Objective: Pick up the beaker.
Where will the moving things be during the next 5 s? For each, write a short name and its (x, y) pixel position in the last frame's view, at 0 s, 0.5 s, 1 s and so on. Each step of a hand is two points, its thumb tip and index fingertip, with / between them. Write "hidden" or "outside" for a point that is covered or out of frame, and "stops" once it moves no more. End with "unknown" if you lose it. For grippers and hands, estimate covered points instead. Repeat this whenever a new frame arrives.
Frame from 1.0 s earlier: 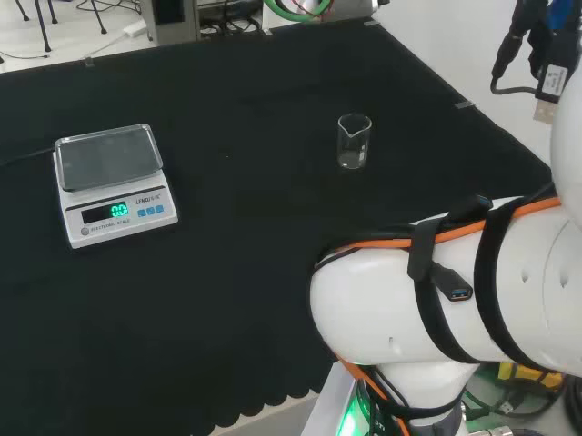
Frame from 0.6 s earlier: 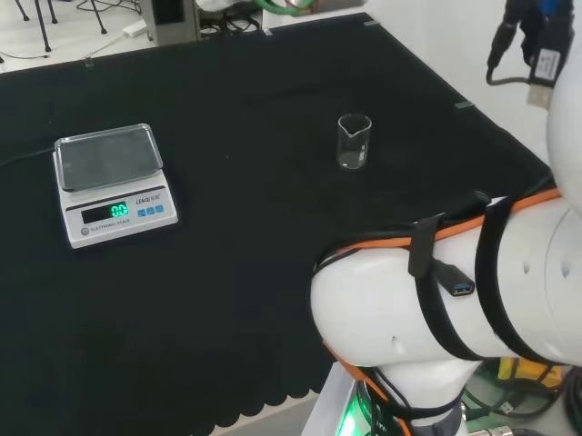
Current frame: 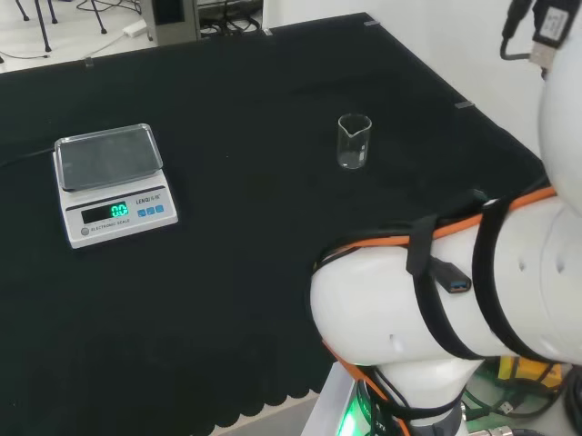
clear glass beaker: (353, 142) (353, 142) (353, 142) (353, 142) (353, 142) (353, 142) (353, 142) (353, 141) (348, 136) (326, 114) (304, 92)
robot hand: outside (244, 4)/(315, 0) (283, 51)/(340, 55) (306, 91)/(354, 97) (326, 124)/(366, 130) (334, 129)/(370, 133) (337, 135)/(371, 139) (338, 146)/(366, 148) (331, 146)/(357, 145) (310, 125)/(335, 123) (289, 105)/(314, 101)

